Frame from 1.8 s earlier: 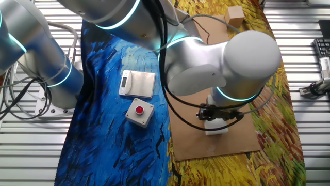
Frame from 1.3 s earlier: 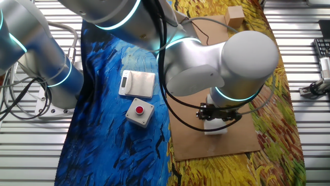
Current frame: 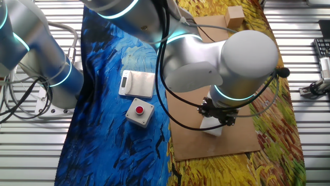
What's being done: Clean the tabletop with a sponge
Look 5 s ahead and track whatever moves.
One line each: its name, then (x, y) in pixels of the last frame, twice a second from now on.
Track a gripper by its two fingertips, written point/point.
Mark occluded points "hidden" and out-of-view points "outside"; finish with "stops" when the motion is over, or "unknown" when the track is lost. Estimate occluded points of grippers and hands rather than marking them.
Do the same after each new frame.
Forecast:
gripper: (206, 116)/(222, 123) (207, 115)/(221, 124) (208, 115)/(221, 126) (211, 116)/(218, 125) (211, 116)/(218, 125) (212, 116)/(217, 126) (211, 113)/(218, 128) (211, 114)/(217, 129) stops

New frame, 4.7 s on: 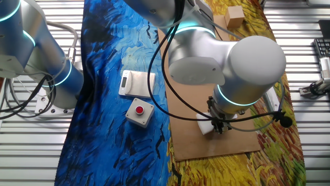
white sponge: (214, 120) (214, 121) (213, 121) (213, 120) (213, 119) (213, 118) (213, 118) (214, 116) (214, 113) (215, 110) (215, 108)
gripper: (212, 116)/(215, 127) (213, 117)/(215, 127) (213, 117)/(215, 128) (213, 116)/(215, 127) (213, 116)/(215, 126) (212, 112)/(216, 127) (213, 112)/(216, 127) (213, 113)/(216, 124) (214, 110)/(216, 120) (214, 107)/(217, 117) (214, 105)/(216, 115)

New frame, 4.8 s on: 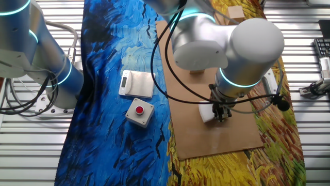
white sponge: (215, 109) (215, 107) (215, 105) (215, 104) (215, 102) (215, 100) (215, 97) (214, 94) (214, 92) stops
gripper: (214, 106)/(217, 116) (215, 104)/(217, 114) (214, 102)/(217, 112) (215, 101)/(217, 111) (215, 99)/(217, 109) (215, 97)/(217, 107) (214, 94)/(216, 104) (214, 91)/(216, 100) (214, 88)/(216, 97) stops

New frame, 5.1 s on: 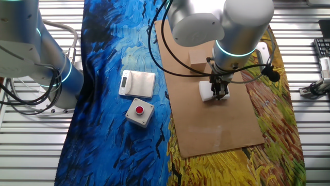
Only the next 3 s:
gripper: (214, 87)/(216, 96) (214, 87)/(216, 96) (214, 84)/(216, 98) (213, 79)/(217, 101) (214, 77)/(218, 100) (214, 74)/(218, 98) (214, 77)/(218, 96)

